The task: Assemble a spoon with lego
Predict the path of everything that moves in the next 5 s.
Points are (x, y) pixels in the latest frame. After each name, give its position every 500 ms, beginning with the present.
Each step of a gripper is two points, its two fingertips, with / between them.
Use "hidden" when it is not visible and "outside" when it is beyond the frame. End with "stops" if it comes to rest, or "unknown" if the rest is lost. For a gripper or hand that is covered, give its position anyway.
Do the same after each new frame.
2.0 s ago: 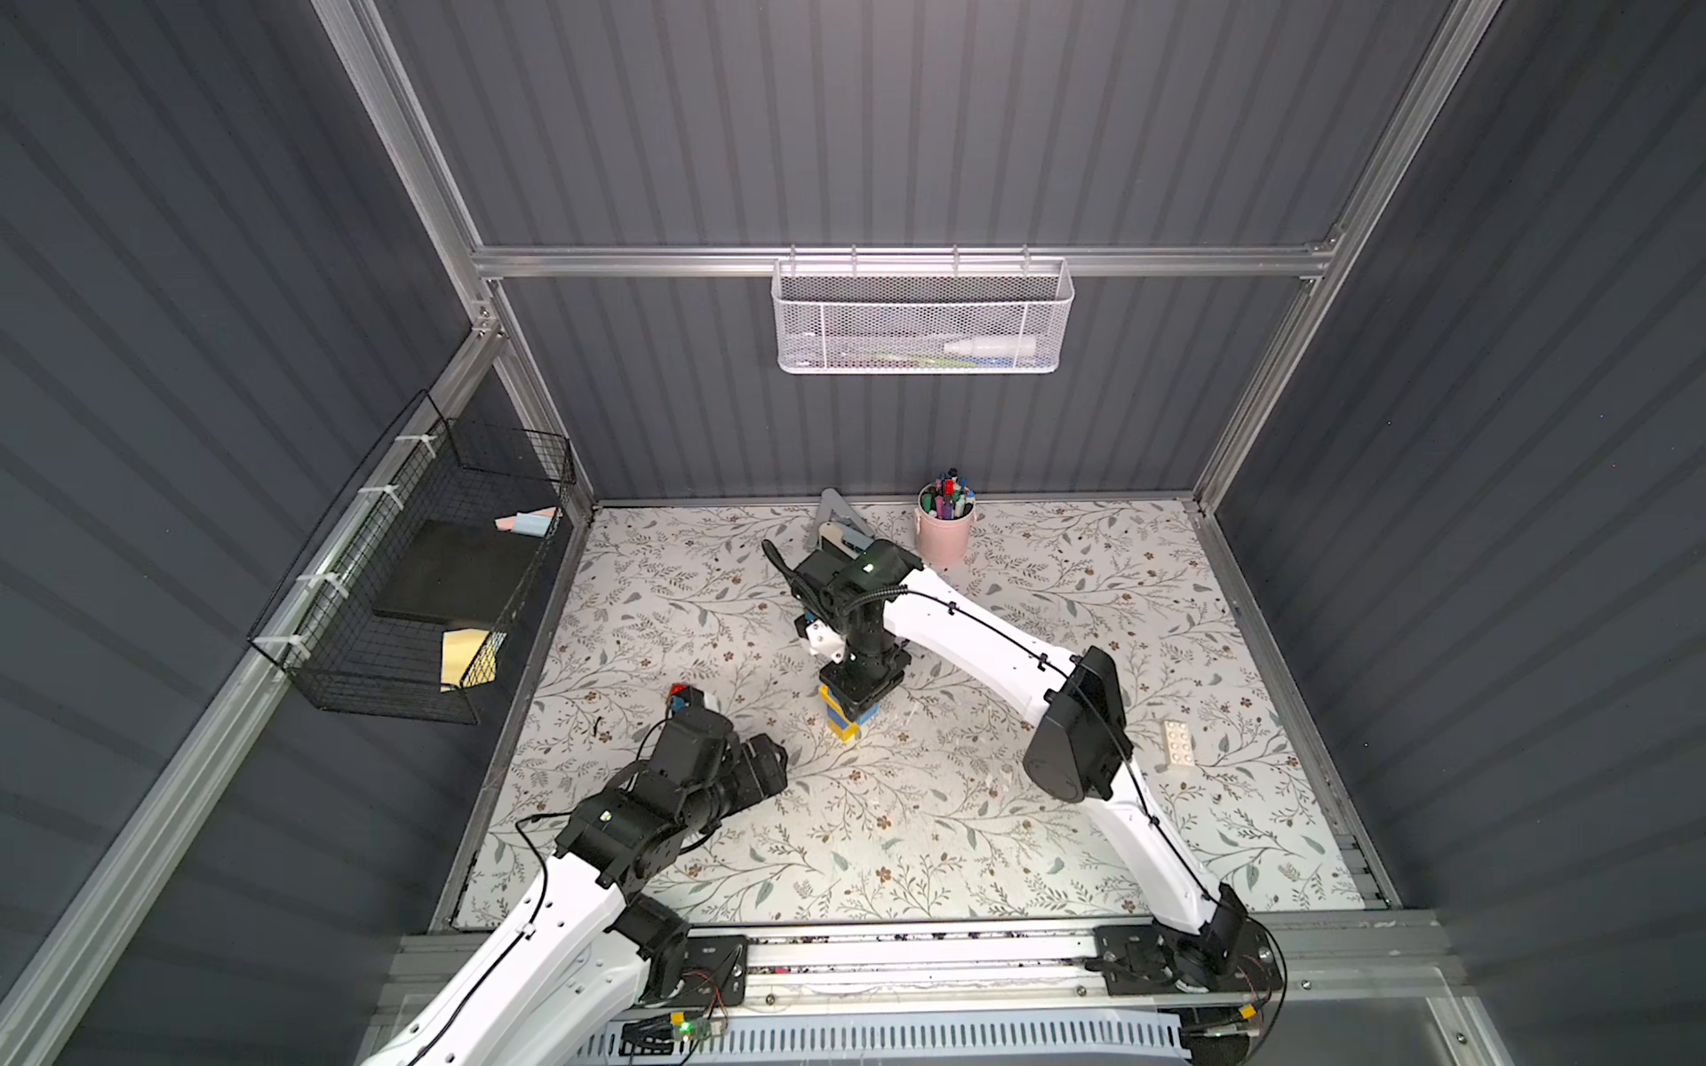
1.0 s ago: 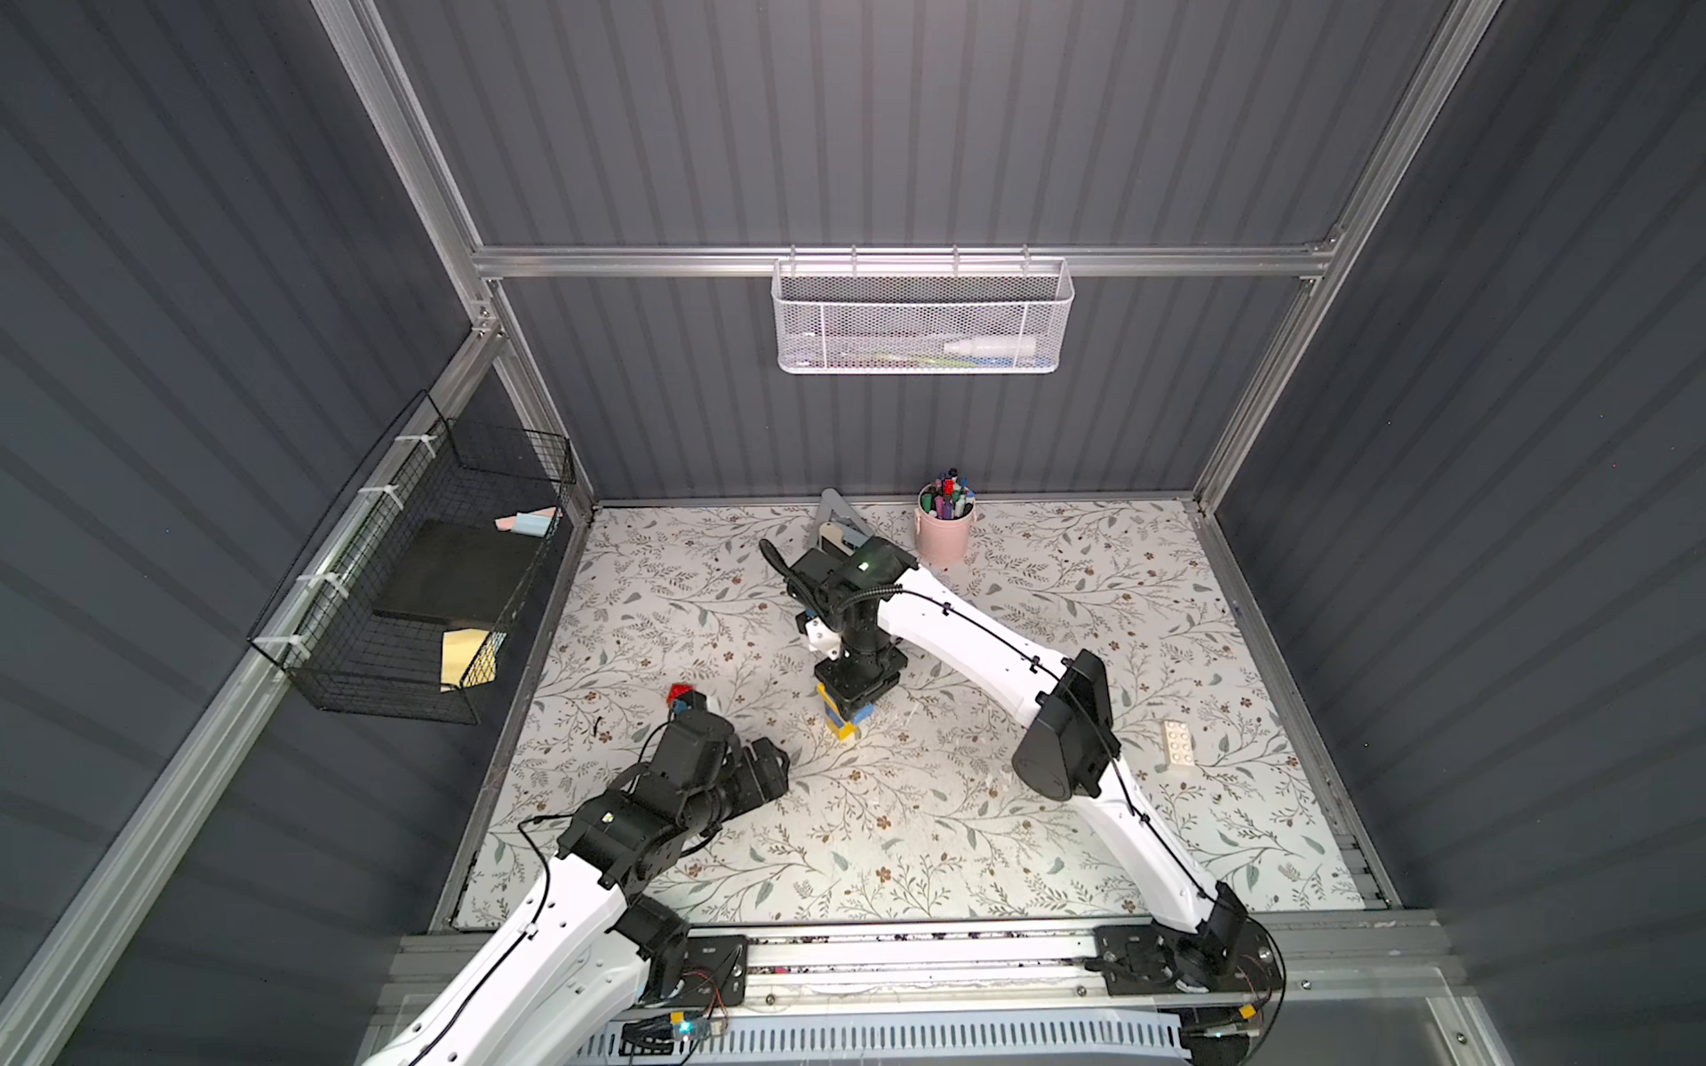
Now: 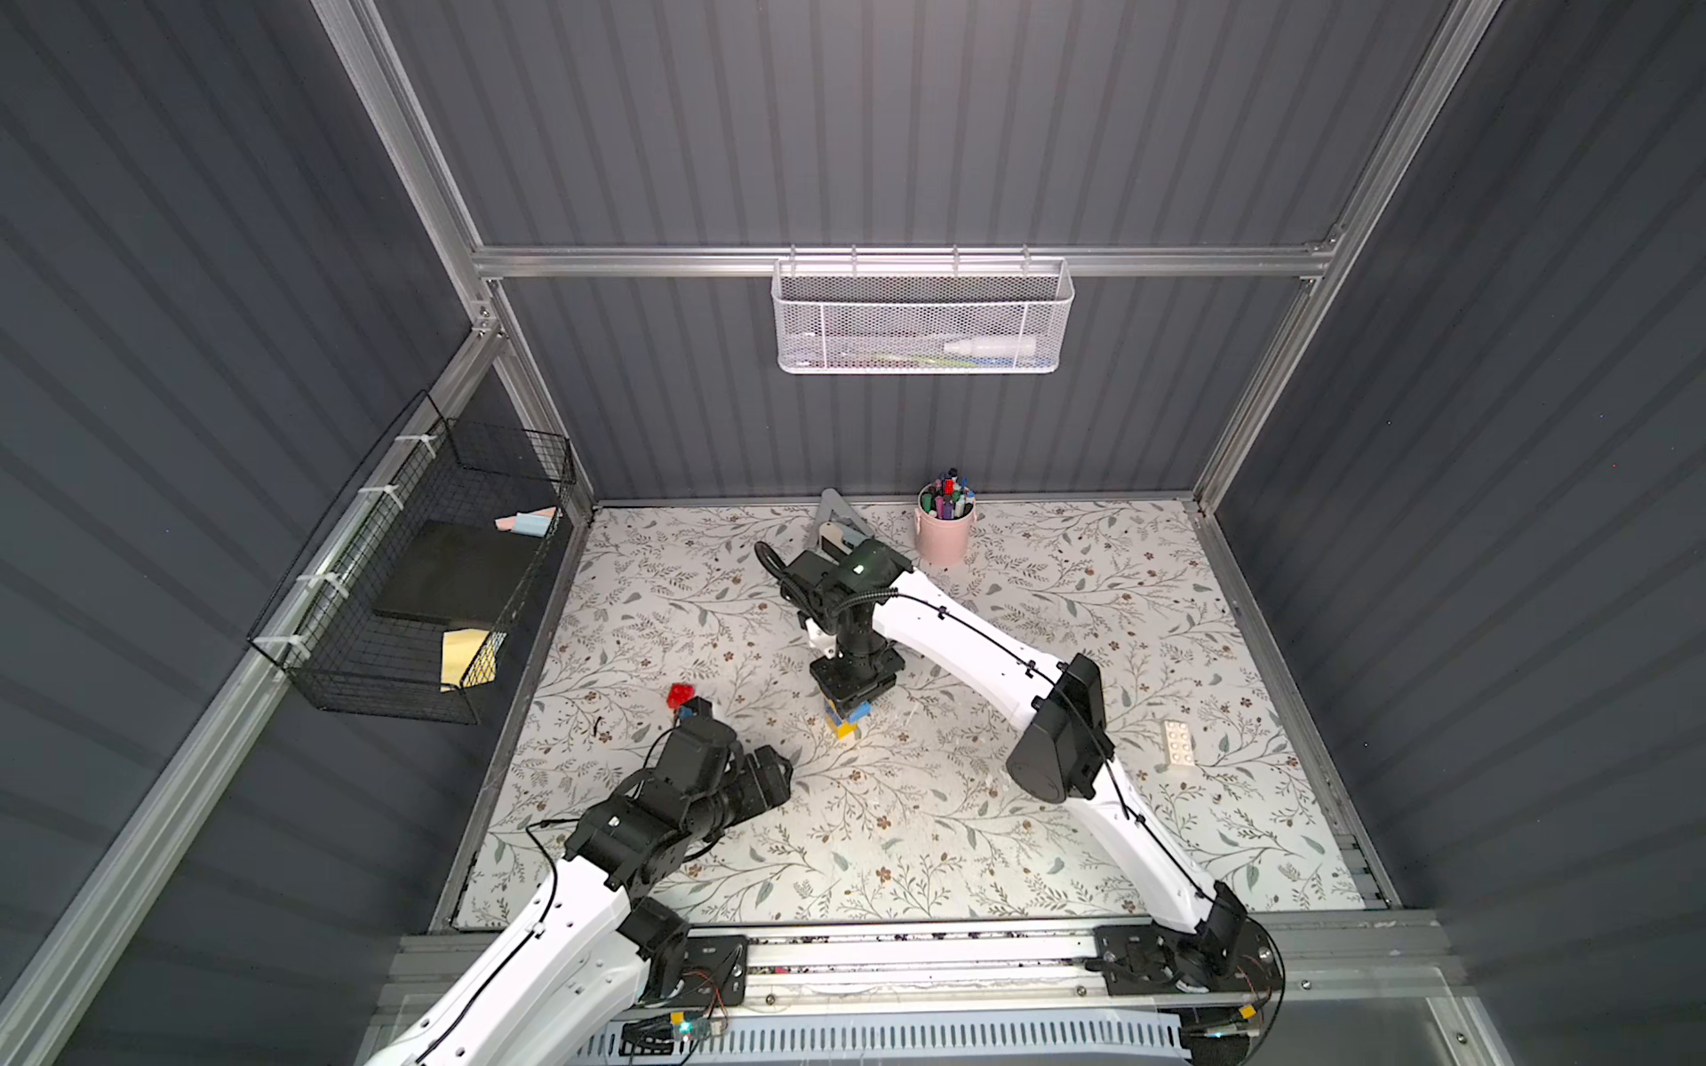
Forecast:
robot's right gripper: (842, 716)/(862, 704) (838, 703)/(858, 691) (824, 675)/(844, 664) (830, 685)/(850, 675) (833, 687)/(853, 677) (831, 684)/(852, 674) (831, 700)/(853, 691) stops

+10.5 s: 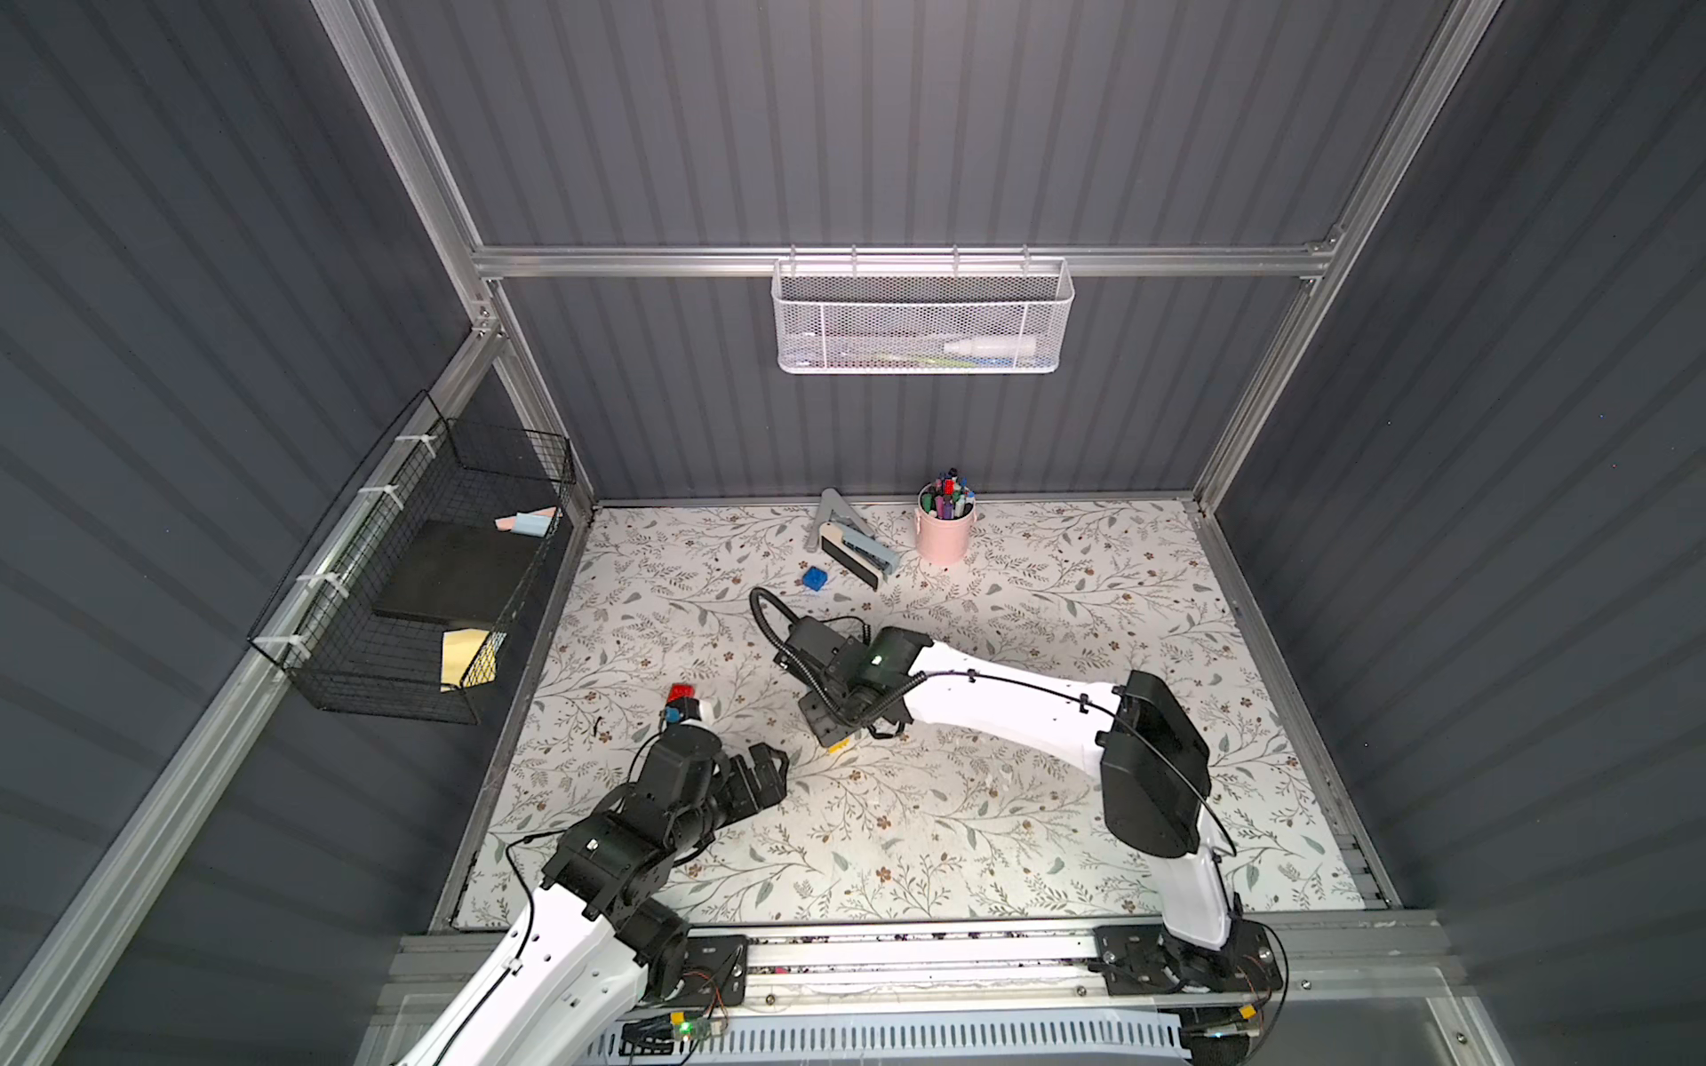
light blue lego brick: hidden hidden hidden hidden hidden (984, 768) (932, 733) hidden hidden hidden hidden
robot's right gripper: (823, 717)/(843, 705) (834, 700)/(855, 688) (969, 737)/(991, 730) (960, 765)/(1004, 754) (965, 761)/(997, 752) (968, 755)/(990, 749) (930, 744)/(950, 736) (823, 688)/(843, 677) (819, 699)/(838, 687) stops

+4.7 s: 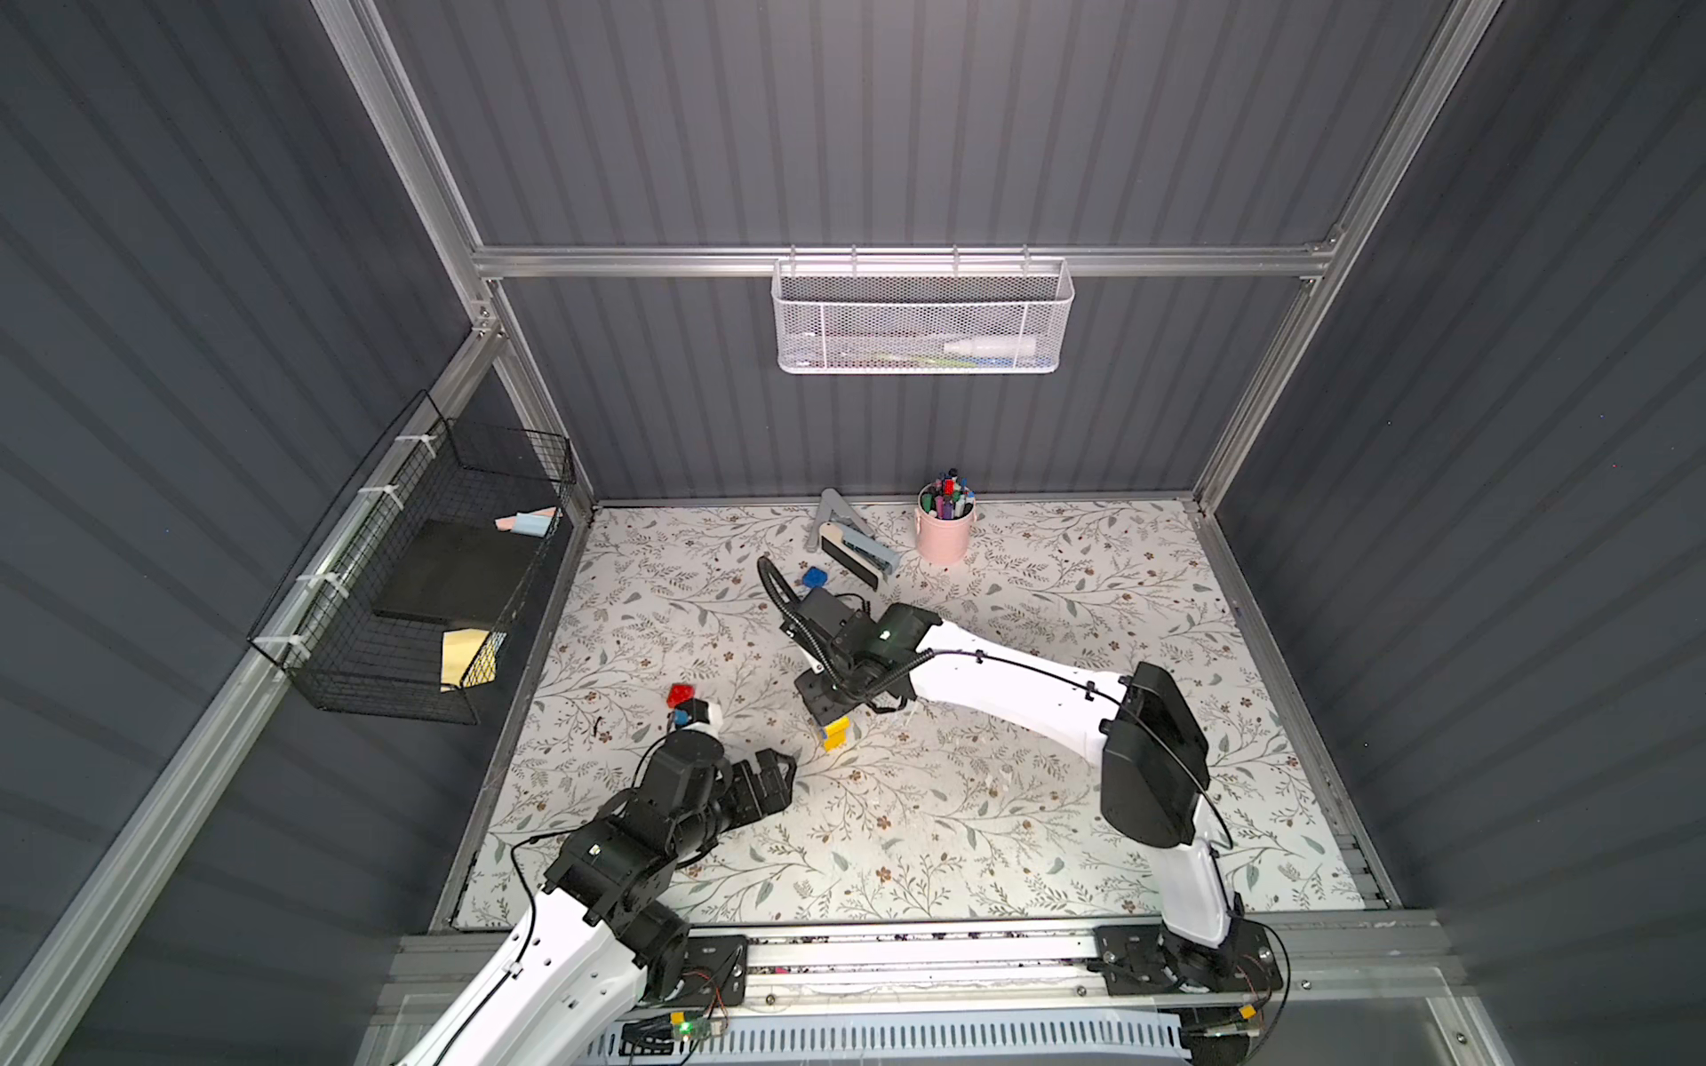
robot's left gripper: (734, 785)/(794, 764) (734, 785)/(794, 764) (734, 785)/(794, 764) (734, 786)/(793, 765) (734, 786)/(793, 765) (725, 773)/(787, 747) (654, 711)/(713, 671) (644, 711)/(695, 677) (664, 700)/(701, 681) (678, 697)/(703, 684) (719, 665)/(745, 655)
robot's right gripper: (813, 700)/(831, 688) (812, 700)/(832, 689) (812, 700)/(832, 691) (810, 699)/(831, 689) (814, 715)/(849, 698) (815, 687)/(874, 662) (933, 684)/(996, 673) (940, 703)/(1000, 695) (938, 702)/(997, 694) (981, 672)/(1044, 674) (1084, 664)/(1152, 685)

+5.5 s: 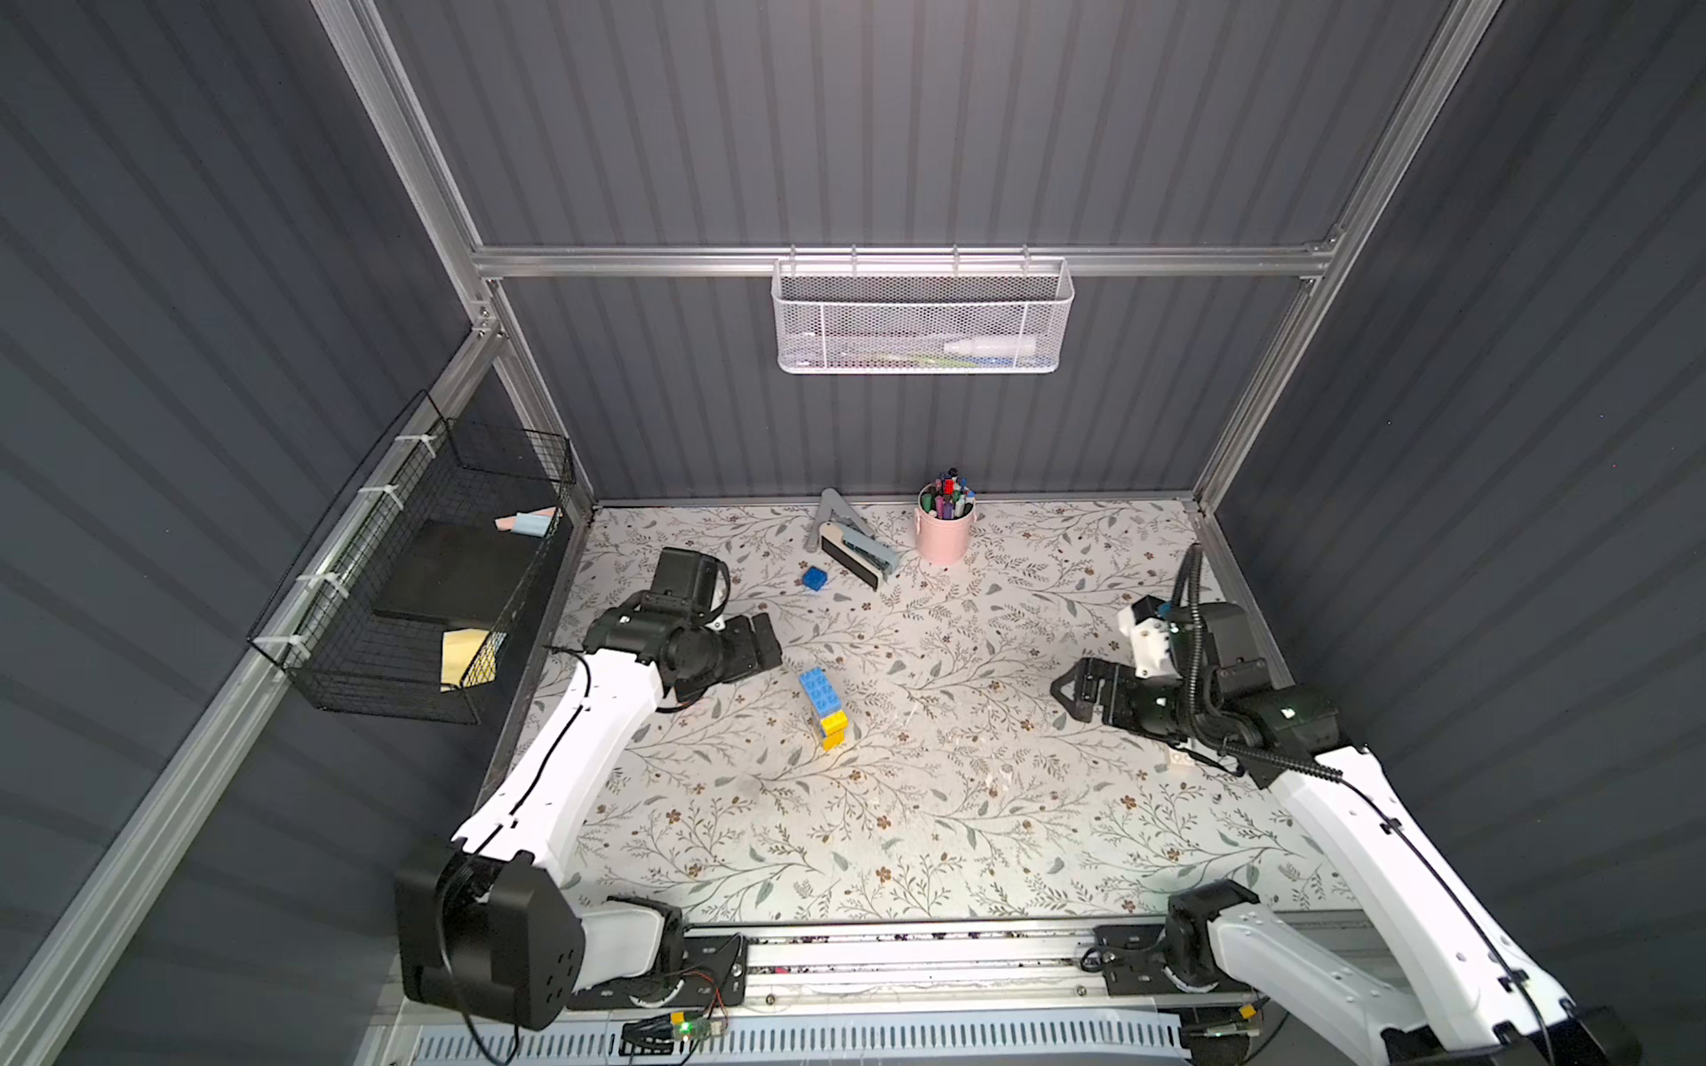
red lego brick: hidden hidden hidden hidden hidden (707, 682) (709, 682) hidden (988, 687) (975, 714) (973, 714)
robot's left gripper: (715, 673)/(776, 650) (677, 673)/(736, 638) (683, 735)/(733, 697) (690, 720)/(734, 683) (682, 705)/(725, 672) (696, 684)/(726, 665) (702, 683)/(721, 671) (819, 601)/(841, 593) (979, 690)/(1002, 685) (963, 718)/(988, 712) (924, 681)/(986, 656)
robot's right gripper: (1053, 688)/(1114, 705) (989, 650)/(1050, 657) (989, 648)/(1049, 652) (984, 641)/(1042, 644) (983, 640)/(1041, 645) (984, 642)/(1042, 648) (985, 643)/(1044, 652) (1065, 636)/(1128, 668) (1077, 666)/(1137, 707) (1061, 697)/(1119, 738) (1030, 719)/(1092, 750)

